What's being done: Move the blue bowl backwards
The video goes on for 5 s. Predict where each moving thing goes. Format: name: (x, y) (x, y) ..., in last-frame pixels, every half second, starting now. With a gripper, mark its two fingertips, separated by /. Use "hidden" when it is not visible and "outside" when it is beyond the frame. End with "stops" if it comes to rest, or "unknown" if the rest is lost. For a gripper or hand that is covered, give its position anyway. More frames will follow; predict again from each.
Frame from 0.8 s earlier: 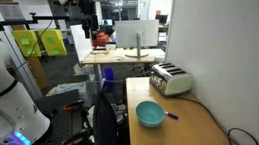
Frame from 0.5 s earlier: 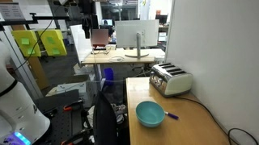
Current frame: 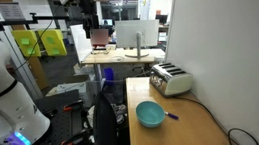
blue bowl: (150, 114) (150, 114) (150, 114) (150, 114) (150, 114) (150, 114) (150, 114) (151, 114) (151, 112) (154, 112) (163, 117)
gripper: (96, 39)/(89, 38) (115, 52)/(110, 46) (110, 79)/(112, 70) (117, 91)/(124, 82) (128, 102)/(138, 94) (132, 108)/(143, 102) (132, 113)/(144, 106) (134, 116)/(145, 110) (137, 117)/(141, 115) (141, 115)/(142, 114) (145, 120)/(146, 120)

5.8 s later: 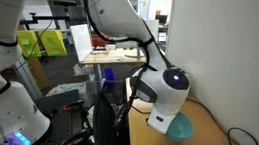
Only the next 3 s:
blue bowl: (176, 126) (180, 129) (184, 132) (187, 134) stops
gripper: (157, 126)/(158, 126) (164, 128)/(165, 128) (169, 138)/(170, 137) (164, 138)/(173, 134) (150, 129)/(165, 120) (137, 109)/(149, 99) unknown

